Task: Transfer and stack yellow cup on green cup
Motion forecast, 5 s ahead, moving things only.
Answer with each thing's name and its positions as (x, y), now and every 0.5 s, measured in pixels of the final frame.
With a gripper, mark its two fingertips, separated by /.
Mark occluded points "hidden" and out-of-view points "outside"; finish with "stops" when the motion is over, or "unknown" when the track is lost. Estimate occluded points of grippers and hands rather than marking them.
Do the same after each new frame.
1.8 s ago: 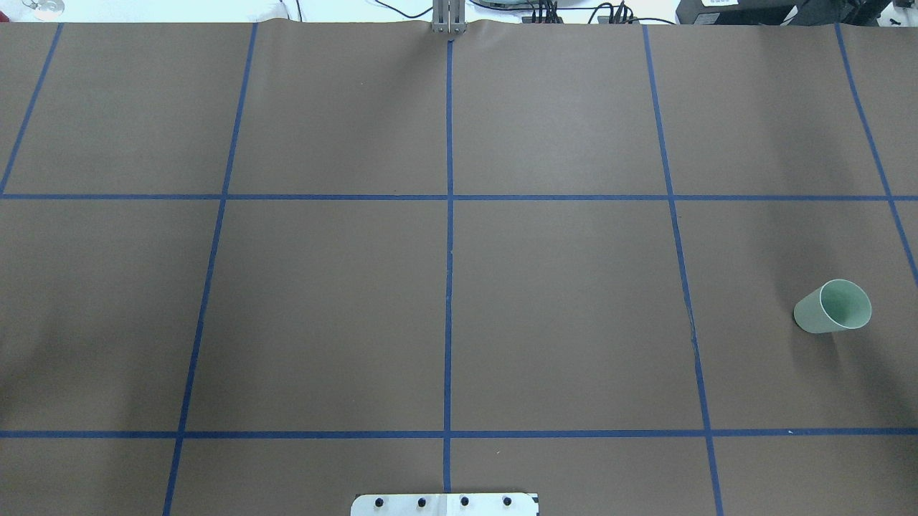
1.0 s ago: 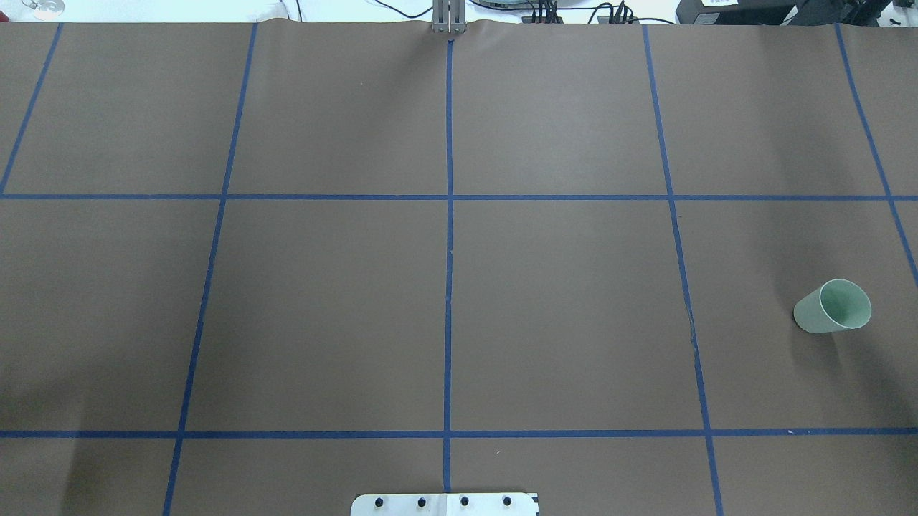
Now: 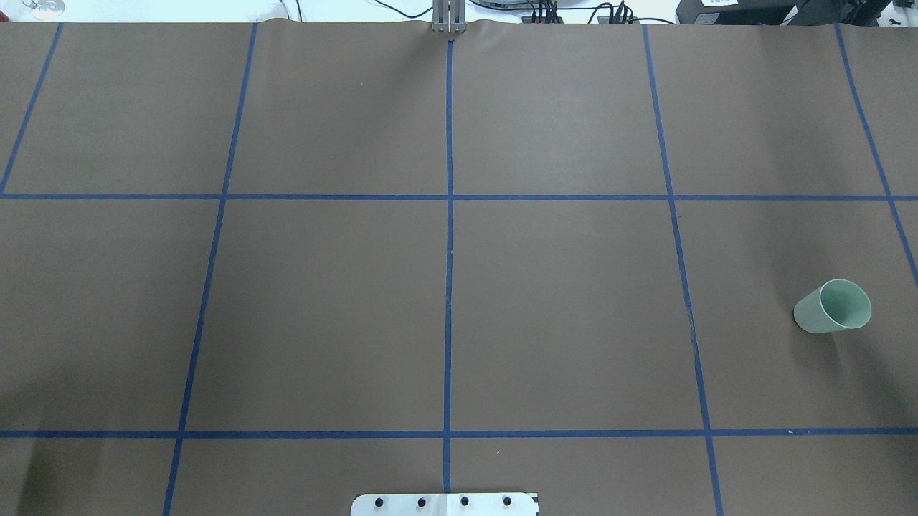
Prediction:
robot's right gripper: outside outside outside outside outside outside outside outside outside (917, 215)/outside (912, 212)/outside

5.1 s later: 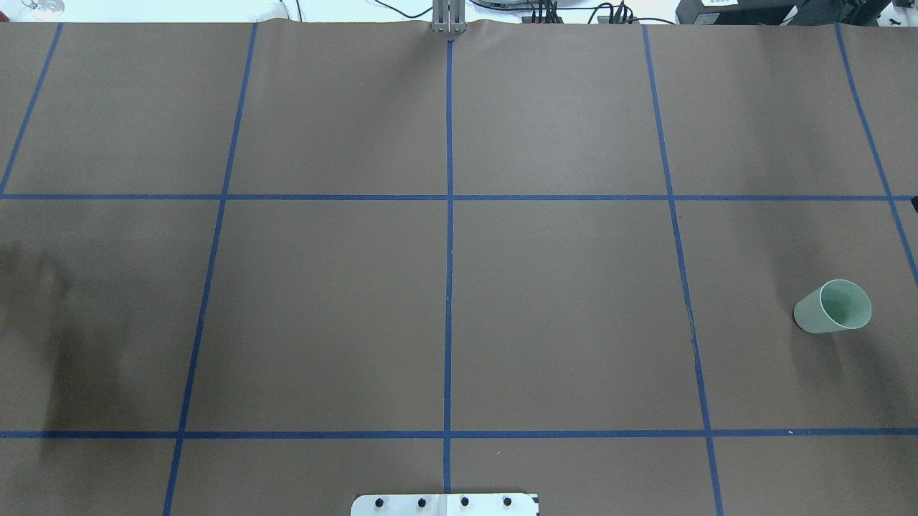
yellow cup: hidden (67, 146) (241, 97) (321, 115) (367, 135) (394, 157) (409, 178) (422, 194) (430, 199) stops
robot's left gripper: outside (95, 145)/(130, 132) (239, 103)/(275, 104) (351, 127)/(381, 142) (386, 138)/(413, 161) (392, 137)/(417, 168) (416, 172)/(438, 205) (428, 186)/(451, 222) (432, 186)/(456, 223) stops
robot's right gripper: (910, 210)/outside (892, 197)/outside (819, 162)/(868, 156) (701, 152)/(750, 141) (586, 163)/(637, 151) (485, 186)/(534, 180) (445, 178)/(496, 178) (442, 181)/(487, 183) (436, 198)/(481, 200) (435, 208)/(473, 208) (443, 212)/(457, 212)

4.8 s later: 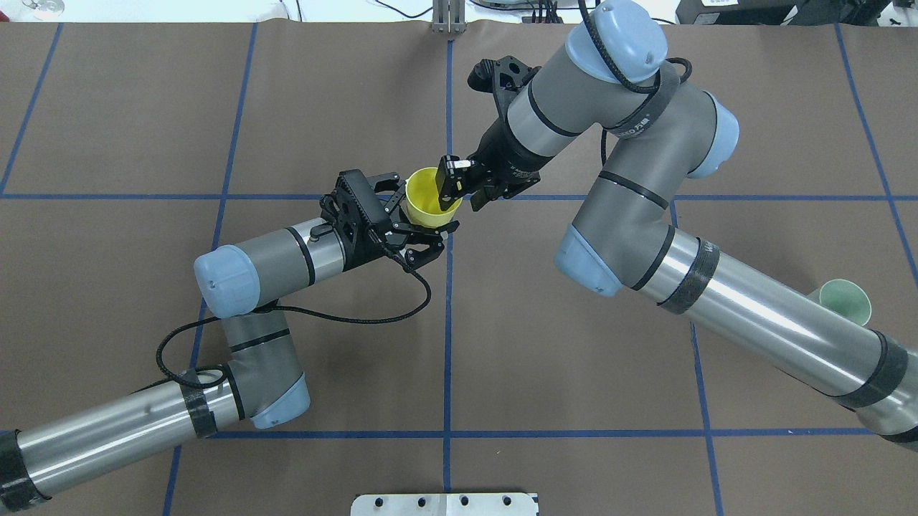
yellow cup: (432, 199) (436, 200) (485, 172) (591, 130) (724, 135) (806, 174) (840, 222) (874, 270) (872, 285) (868, 289) (859, 294)
robot's left gripper: (434, 186)/(458, 224) (427, 186)/(458, 231) (425, 204)/(458, 249) (415, 181)/(452, 225) (312, 136)/(355, 171) (209, 124)/(255, 147) (125, 124)/(173, 136) (72, 131)/(121, 136) (68, 131)/(116, 135) (66, 125)/(114, 130) (61, 121)/(110, 125)
robot's right gripper: (439, 210)/(465, 210) (449, 214)/(453, 214) (526, 166)/(528, 166) (632, 121)/(635, 122) (739, 146)/(741, 147) (860, 192)/(862, 192) (903, 253)/(905, 253) (900, 279)/(902, 278) (894, 287)/(896, 287) (887, 291)/(889, 291) (886, 294)/(890, 294)

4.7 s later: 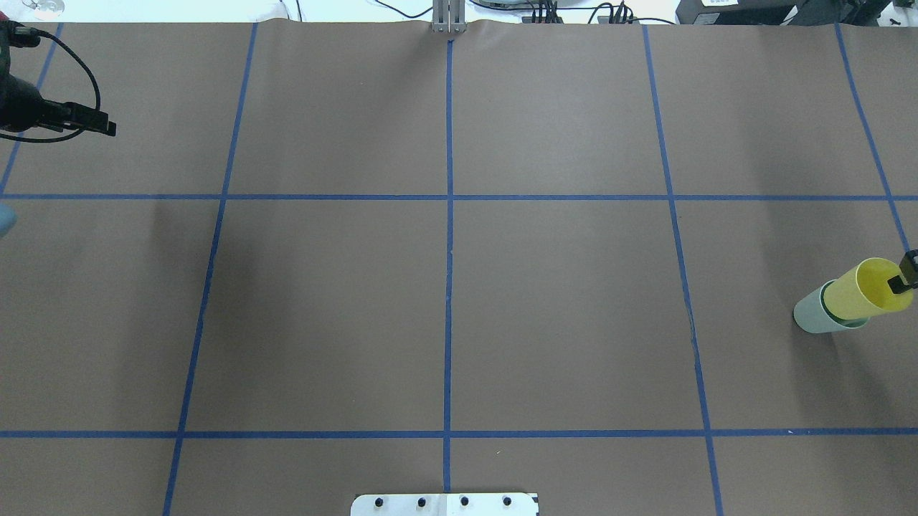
yellow cup: (866, 290) (857, 295) (847, 301) stops
robot's left gripper: (65, 123)/(113, 128) (53, 116)/(101, 119) outside/(29, 105) outside outside outside outside outside stops
robot's right gripper: (886, 292)/(888, 292) (879, 294)/(899, 292) (876, 279)/outside (890, 225)/outside (914, 197)/outside outside outside outside outside outside outside

